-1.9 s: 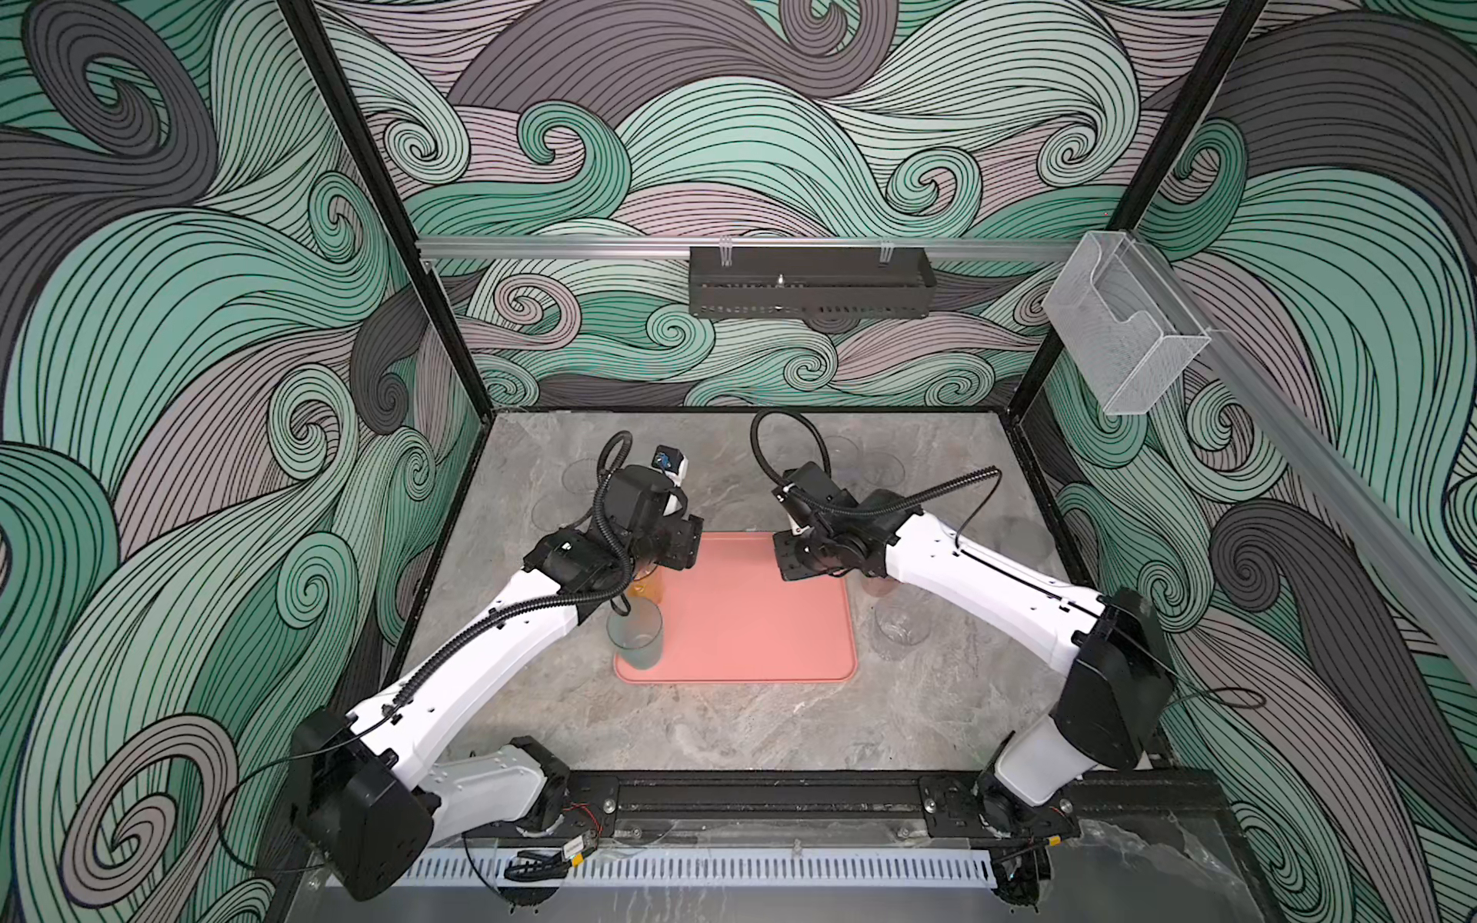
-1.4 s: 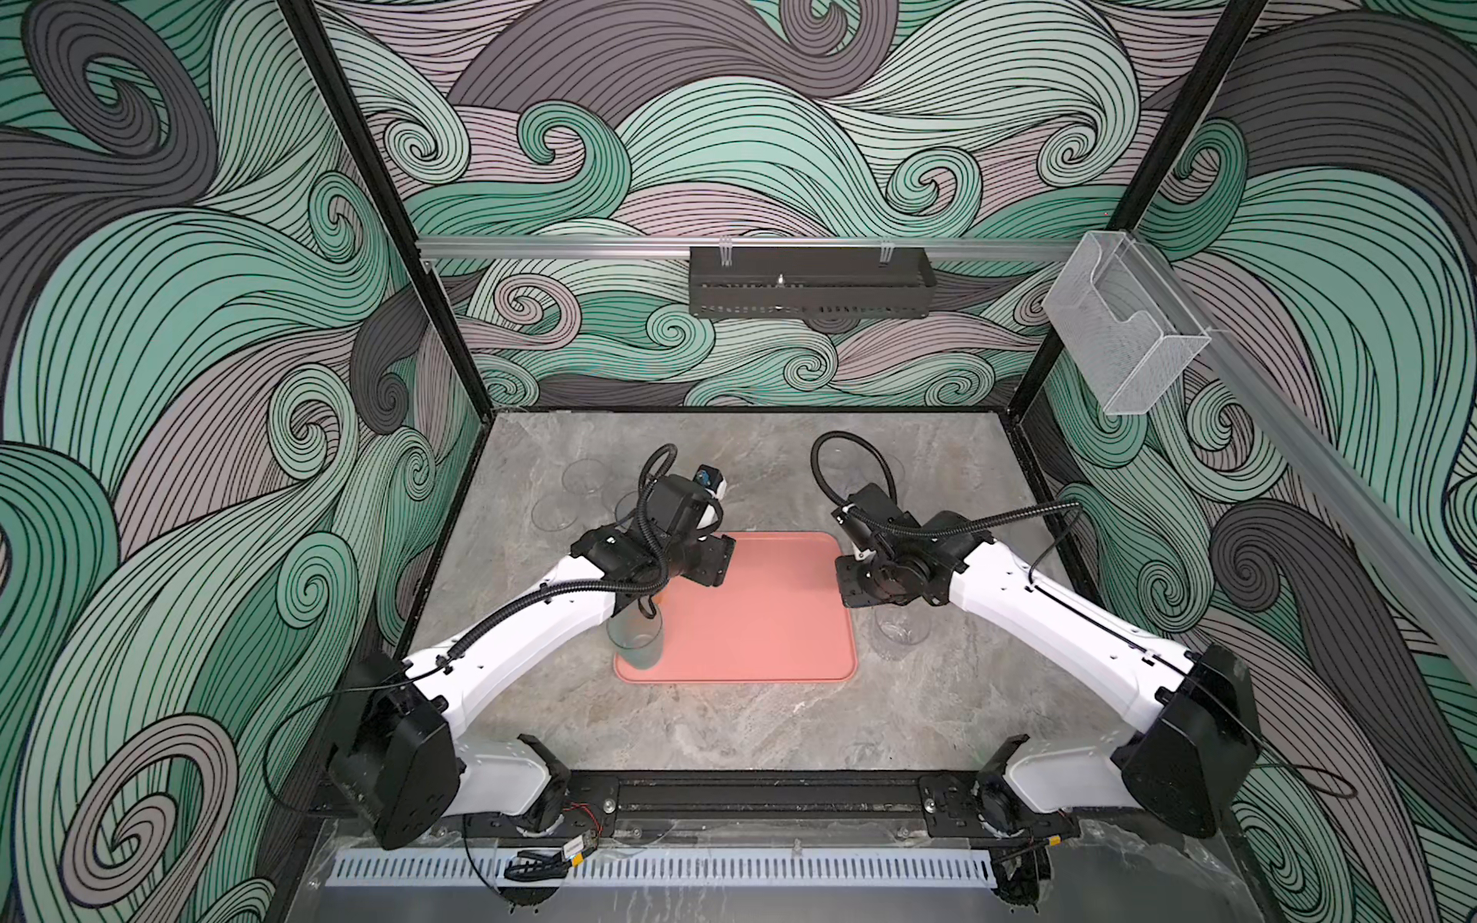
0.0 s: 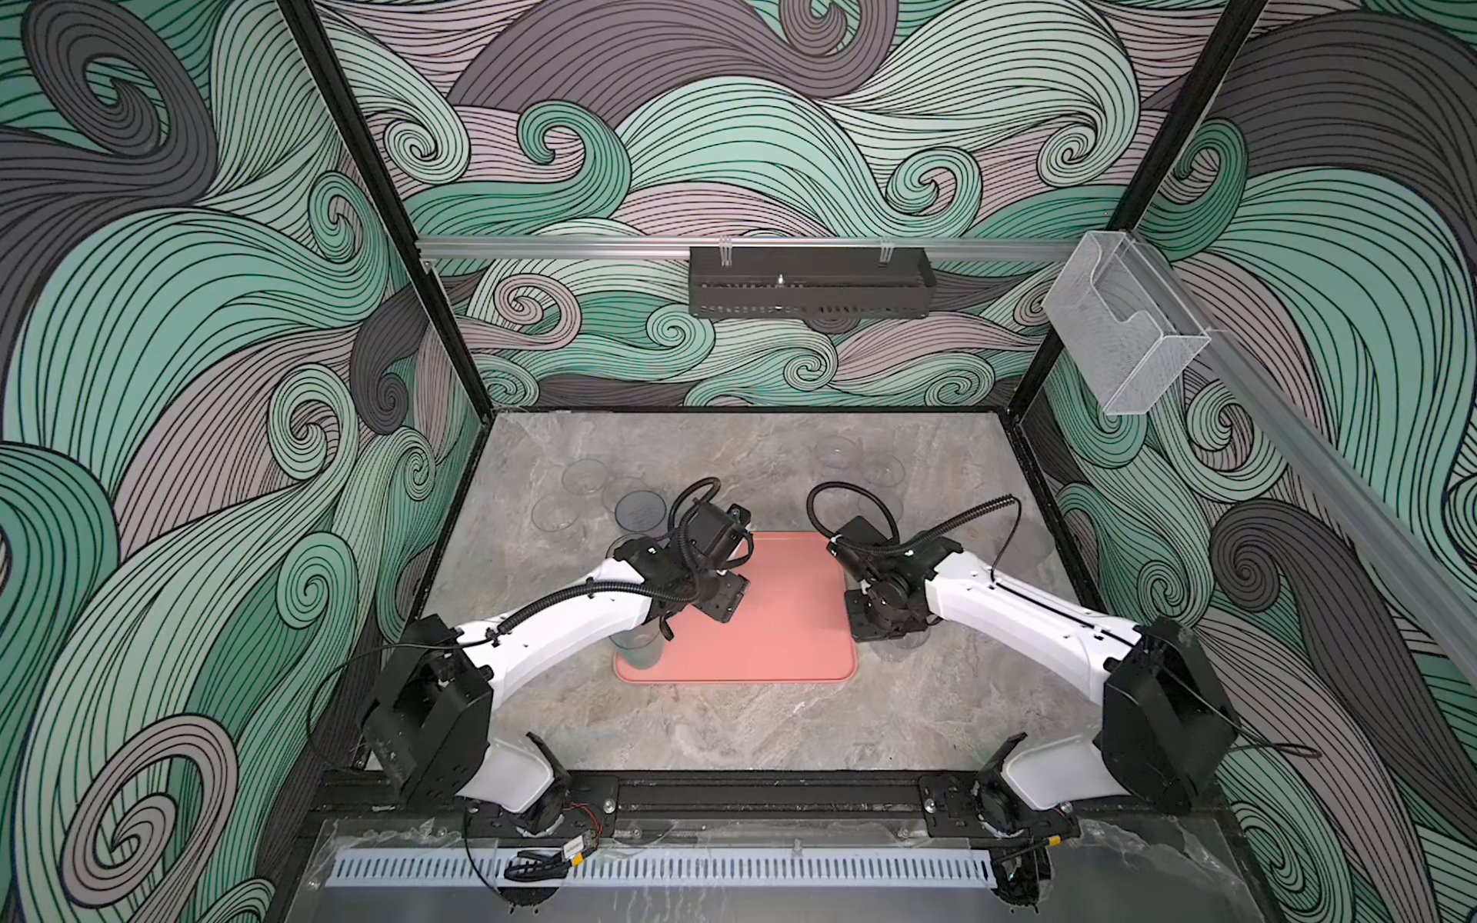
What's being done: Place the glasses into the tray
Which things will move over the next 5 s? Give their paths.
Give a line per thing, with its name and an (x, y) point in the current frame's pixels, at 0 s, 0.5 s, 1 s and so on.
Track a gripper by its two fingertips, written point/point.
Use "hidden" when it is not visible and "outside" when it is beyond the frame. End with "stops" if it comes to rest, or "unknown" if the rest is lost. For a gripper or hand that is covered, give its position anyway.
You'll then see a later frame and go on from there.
clear glass: (902, 616) (868, 607) (771, 579) (715, 558) (713, 554) (715, 552) (712, 550) (705, 547) (695, 545) stops
robot's left gripper: (700, 571)/(736, 593) (682, 534)/(721, 556) (619, 517)/(666, 533) (607, 526)/(655, 541) (609, 527)/(656, 542) (632, 529)/(678, 546) (662, 565)/(703, 582) (660, 555)/(702, 571) (645, 532)/(690, 547) (632, 527)/(678, 540) (563, 505)/(605, 503)
robot's right gripper: (872, 628)/(875, 627) (836, 600)/(839, 599) (748, 575)/(750, 575) (691, 551)/(696, 550) (685, 546)/(699, 542) (743, 533)/(759, 532) (745, 566)/(760, 567) (729, 565)/(743, 568) (717, 556)/(730, 560) (721, 554)/(735, 556) (738, 544)/(754, 544)

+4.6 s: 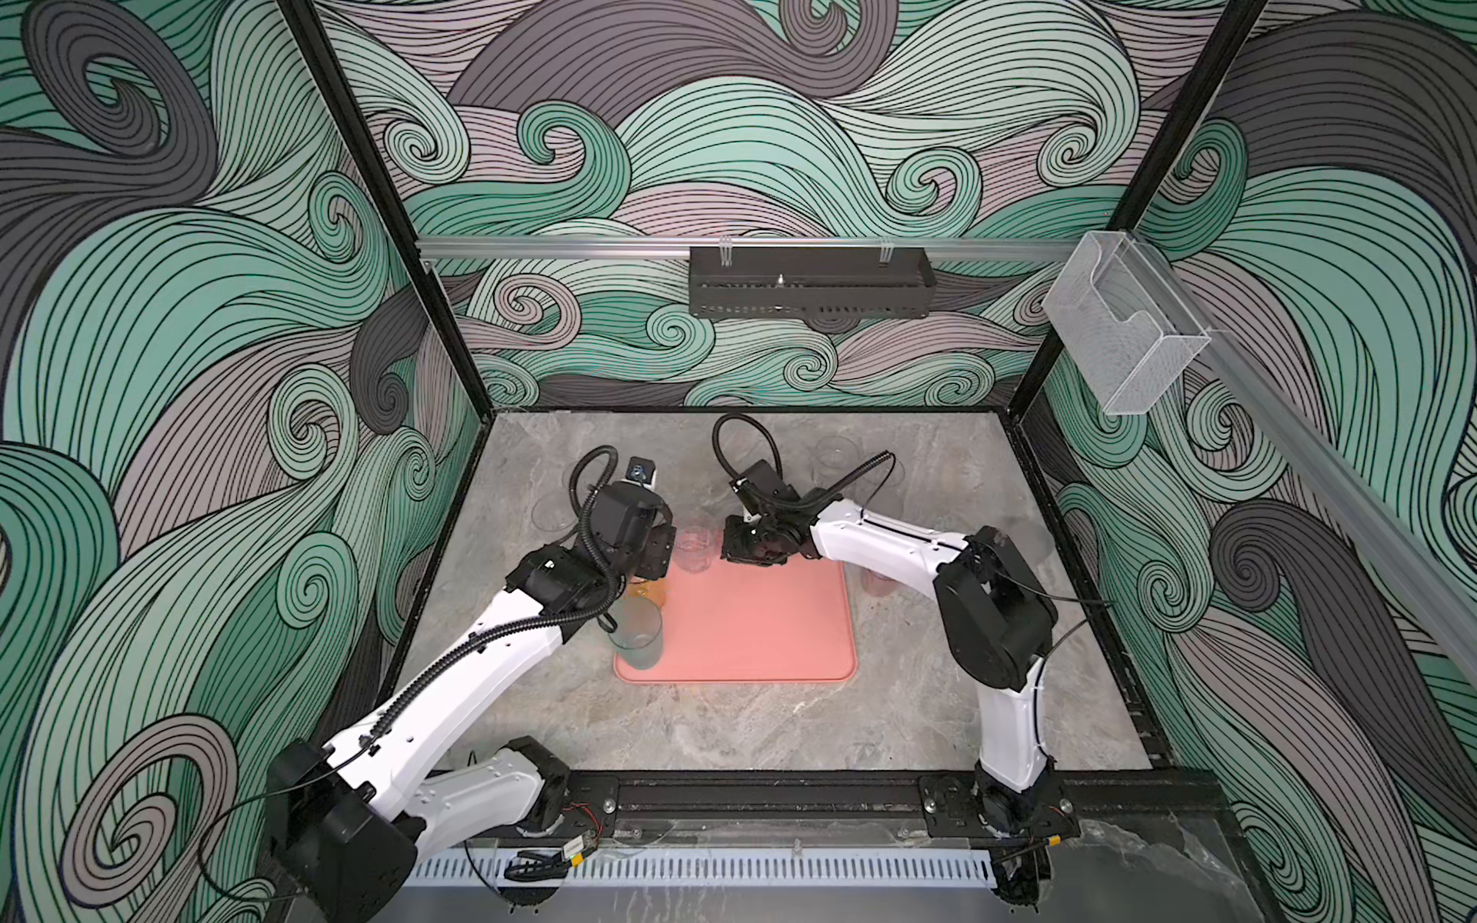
clear glass: (561, 521) (561, 521) (561, 521) (561, 521) (561, 521) (559, 519) (593, 474) (708, 539) (720, 577) (710, 586) (705, 586)
robot's left gripper: (618, 522)/(663, 532) (554, 509)/(595, 504) (548, 504)/(579, 496) (555, 511)/(580, 508) (570, 517)/(583, 516) (574, 515)/(576, 515) (583, 459)/(585, 459) (728, 524)/(730, 524) (740, 571)/(742, 572) (727, 584)/(729, 585) (721, 584)/(723, 585)
robot's right gripper: (724, 550)/(738, 552) (742, 548)/(757, 548) (750, 557)/(766, 556) (735, 577)/(760, 571) (737, 578)/(761, 572) (737, 577)/(761, 571) (742, 569)/(766, 564) (783, 553)/(807, 553) (794, 568)/(818, 568) stops

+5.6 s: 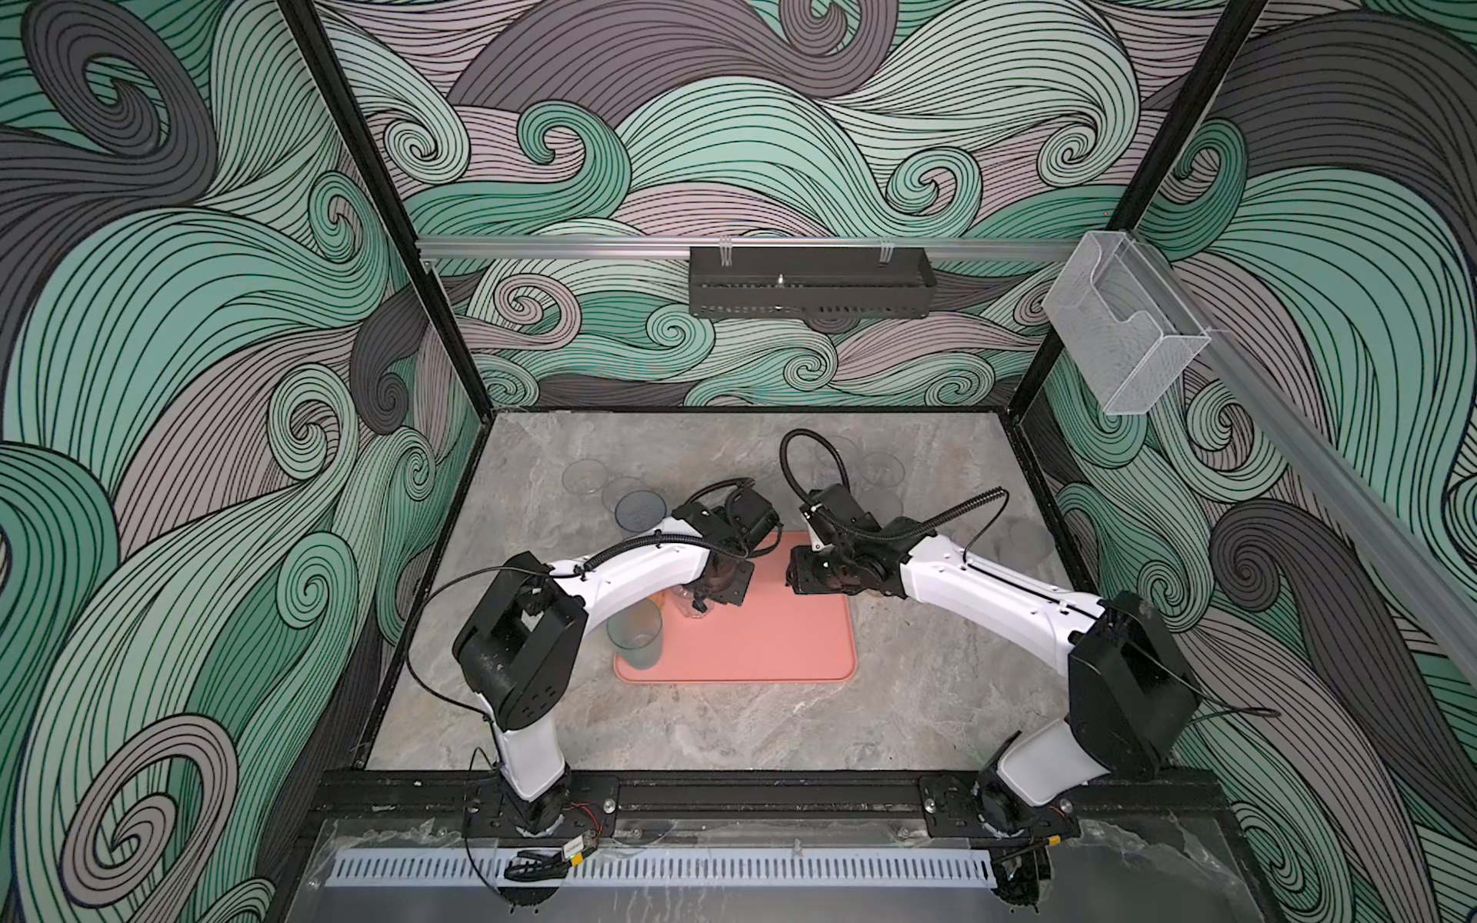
clear glass: (835, 471) (835, 471) hidden (835, 471) (835, 471) (835, 471) (834, 474) (829, 482) (824, 487) (820, 486) (795, 511)
robot's left gripper: (711, 585)/(720, 588) (707, 559)/(728, 567) (668, 503)/(709, 522) (622, 499)/(662, 501) (633, 509)/(671, 511) stops
robot's right gripper: (788, 577)/(812, 576) (776, 553)/(800, 551) (801, 489)/(827, 488) (807, 451)/(832, 450) (805, 449)/(825, 446) (811, 456)/(821, 454) (811, 459)/(813, 459) (808, 475)/(810, 475) (804, 474)/(815, 472) (805, 475)/(807, 475) (776, 477)/(779, 476)

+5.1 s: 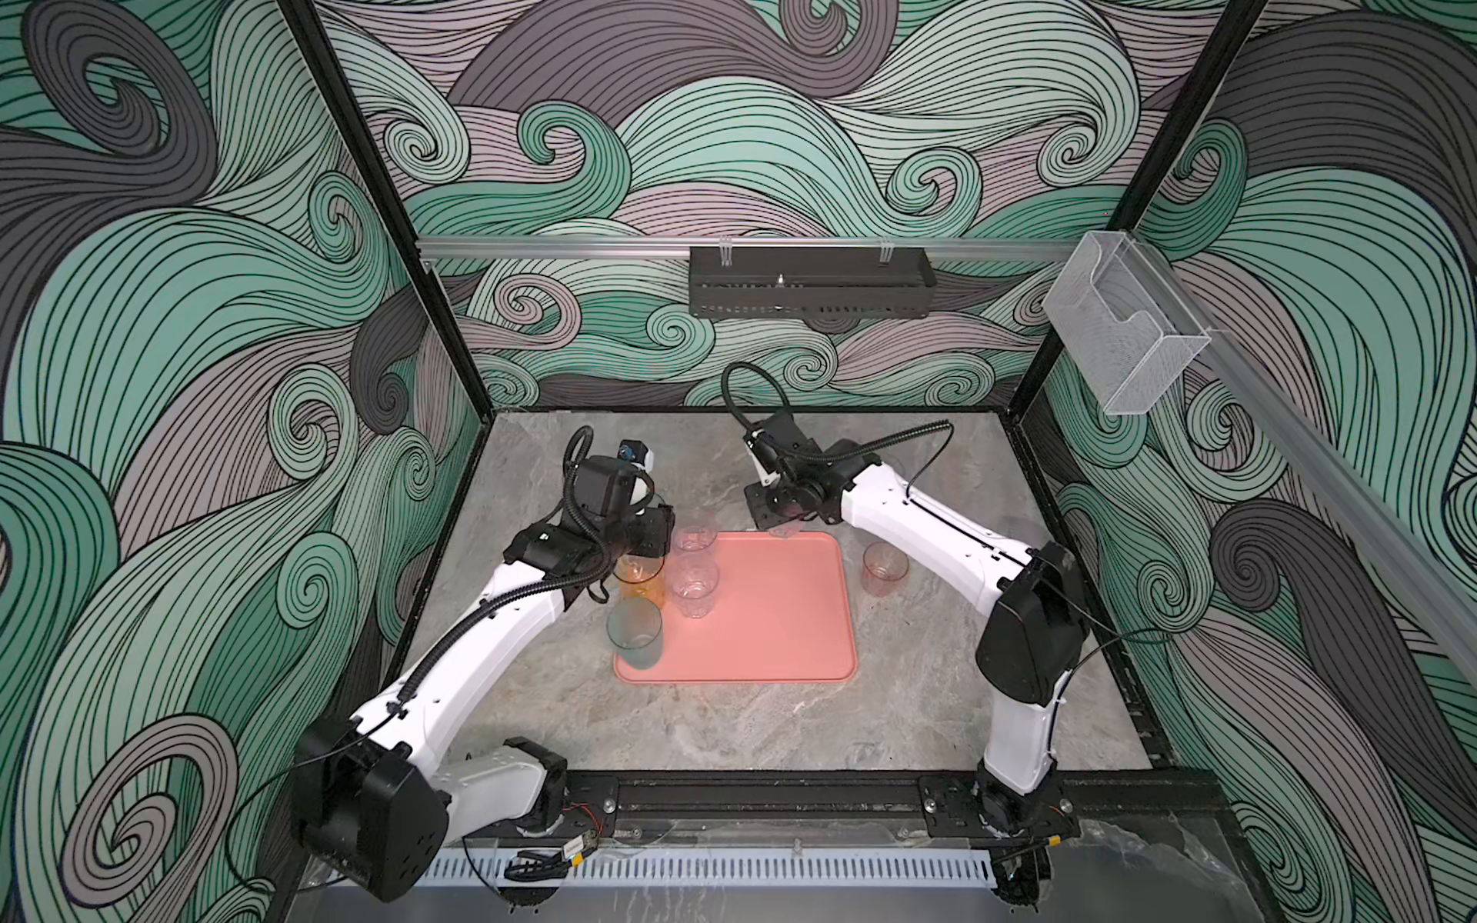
clear glass: (787, 519) (768, 597) (723, 638) (696, 645) stops
robot's left gripper: (636, 515)/(673, 519) (607, 552)/(645, 554) (571, 563)/(609, 560) (568, 565)/(605, 560) (568, 565)/(606, 560) (567, 560)/(605, 556) (570, 531)/(608, 529) (561, 485)/(595, 476) (508, 500)/(538, 485) (507, 510)/(536, 494) (520, 501)/(545, 487)
robot's right gripper: (766, 505)/(769, 504) (762, 588)/(765, 586) (710, 640)/(713, 638) (683, 659)/(685, 656) (667, 656)/(672, 652) (659, 653)/(674, 638) (697, 568)/(716, 559) (732, 570)/(751, 564) stops

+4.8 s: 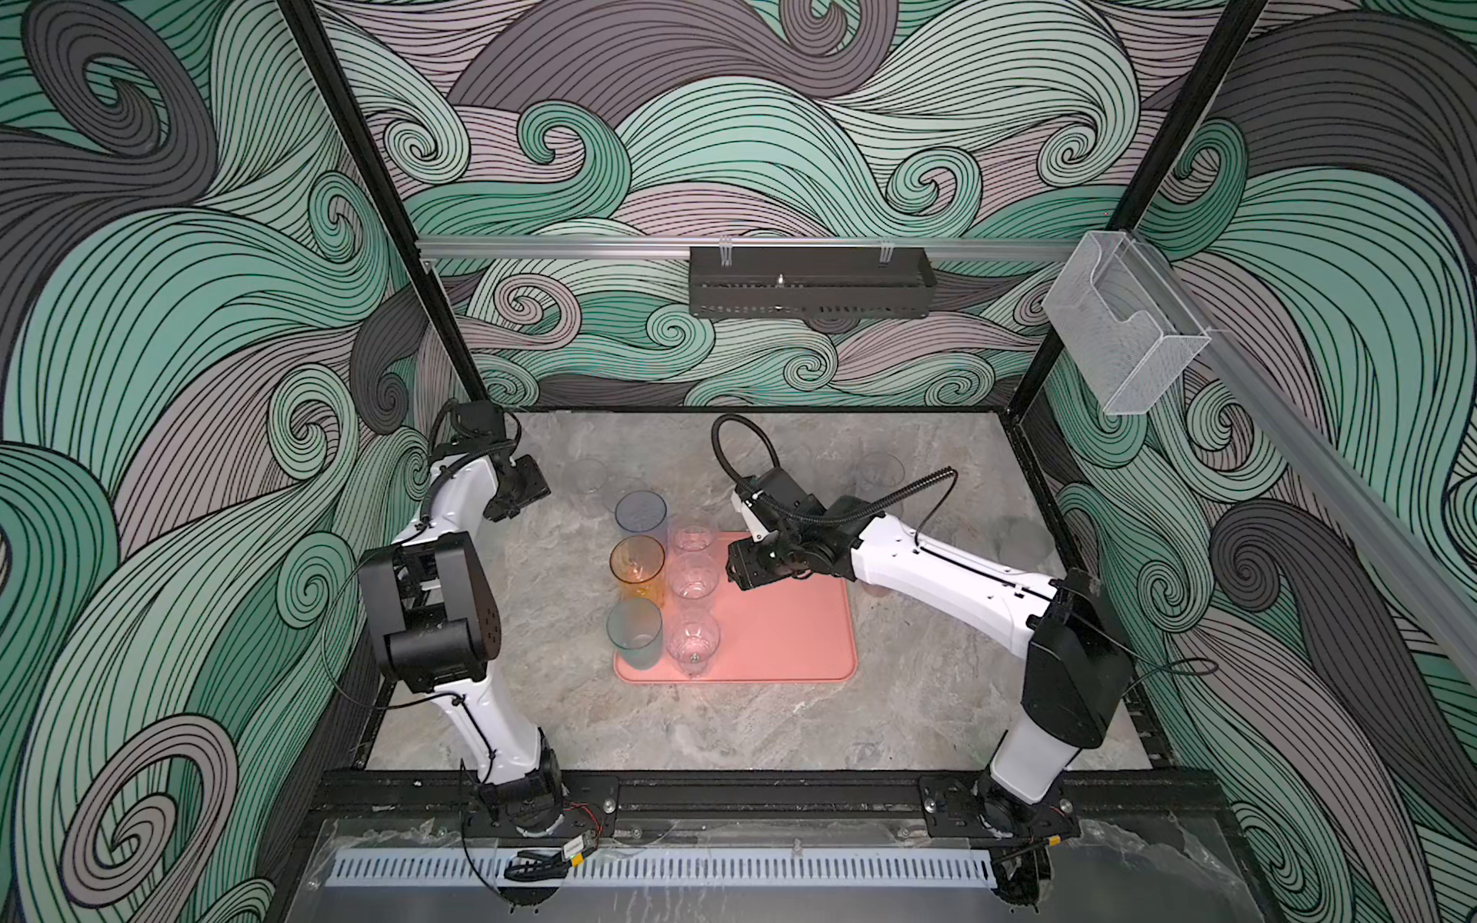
clear glass: (586, 485) (586, 485) (586, 485) (586, 485) (584, 482) (575, 446) (702, 460) (743, 519) (749, 544) stops
robot's left gripper: (513, 506)/(540, 491) (536, 491)/(558, 476) (557, 487)/(573, 476) (570, 492)/(576, 489) (567, 494)/(569, 494) (551, 456)/(552, 456) (673, 458)/(674, 458) (728, 517)/(729, 518) (725, 536)/(726, 537) (730, 528)/(731, 529) (733, 496)/(748, 500)
robot's right gripper: (729, 571)/(758, 562) (729, 571)/(758, 562) (729, 572)/(759, 563) (731, 576)/(761, 567) (732, 577)/(761, 569) (740, 564)/(770, 555) (791, 541)/(822, 538) (818, 542)/(849, 542) (815, 545)/(846, 545) stops

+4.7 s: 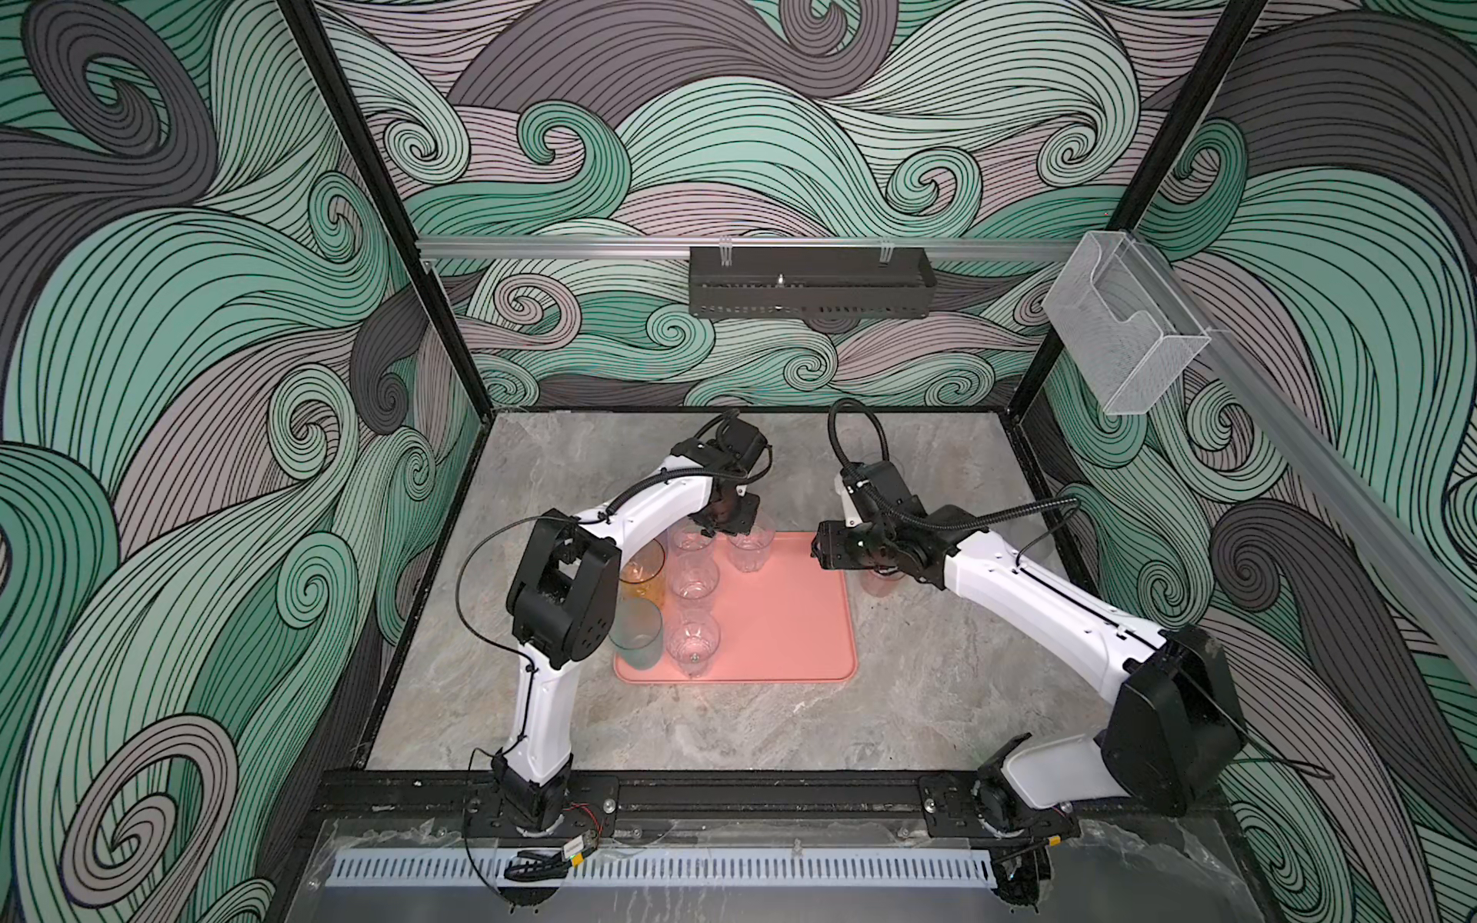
clear glass: (625, 498) hidden (625, 498) (625, 498) (625, 498) (625, 498) (622, 497) (612, 494) (625, 444) (711, 512) (757, 572)
robot's left gripper: (728, 524)/(736, 526) (714, 474)/(736, 480) (571, 454)/(614, 454) (522, 497)/(556, 480) (542, 516)/(570, 496) (575, 497)/(594, 485) (606, 501)/(616, 496) (593, 503)/(593, 503) (565, 434)/(566, 434) (723, 532)/(724, 533) (732, 572)/(732, 572)
robot's right gripper: (814, 546)/(844, 546) (802, 550)/(832, 549) (766, 542)/(795, 538) (747, 552)/(776, 543) (742, 543)/(773, 532) (759, 534)/(791, 528) (757, 539)/(788, 534) (757, 538)/(788, 534) (770, 534)/(802, 530) (813, 546)/(847, 544) (820, 558)/(854, 556)

